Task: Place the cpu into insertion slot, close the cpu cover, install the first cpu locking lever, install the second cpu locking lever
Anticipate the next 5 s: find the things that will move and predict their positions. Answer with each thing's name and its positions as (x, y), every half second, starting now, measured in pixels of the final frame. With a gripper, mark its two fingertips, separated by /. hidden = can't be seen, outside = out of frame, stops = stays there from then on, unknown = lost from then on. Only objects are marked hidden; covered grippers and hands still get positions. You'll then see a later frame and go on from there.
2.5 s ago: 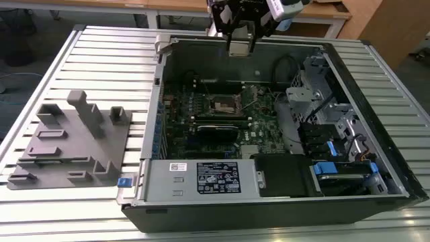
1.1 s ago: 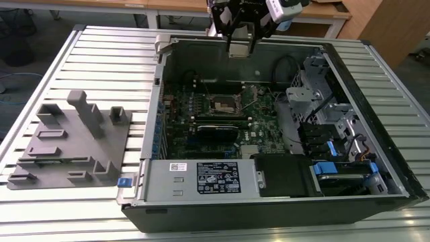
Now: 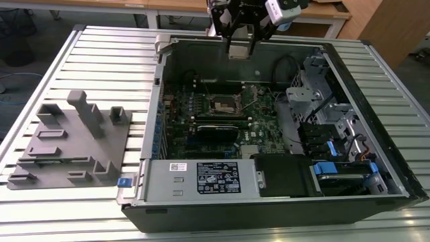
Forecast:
silver CPU chip: (239, 52) (238, 53) (238, 54) (238, 55) (237, 56) (237, 57) (237, 58) (235, 60) (234, 63) (232, 65) (232, 66)
gripper: (247, 61)/(228, 60) (247, 61)/(228, 60) (247, 62)/(228, 61) (247, 62)/(228, 62) (246, 64)/(227, 64) (246, 64)/(227, 64) (246, 65)/(227, 64) (245, 67)/(227, 66) (243, 69)/(225, 69) (241, 72)/(223, 72) (241, 74)/(223, 73)

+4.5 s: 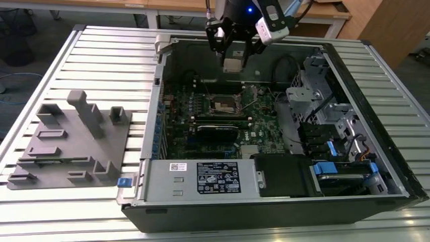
silver CPU chip: (232, 65) (232, 66) (232, 68) (231, 70) (230, 72) (229, 74) (229, 76) (228, 78) (228, 79) stops
gripper: (241, 72)/(223, 72) (241, 74)/(223, 73) (241, 75)/(223, 74) (240, 77)/(222, 77) (240, 78)/(222, 78) (238, 80)/(221, 80) (237, 82)/(220, 82) (237, 82)/(220, 82) (237, 82)/(220, 82) (236, 84)/(219, 84) (236, 87)/(219, 86)

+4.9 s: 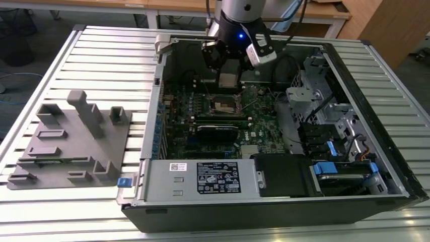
silver CPU chip: (228, 81) (227, 83) (227, 86) stops
gripper: (236, 86)/(219, 86) (236, 90)/(219, 90) (235, 92)/(219, 92) (235, 92)/(219, 92) (235, 93)/(219, 93) stops

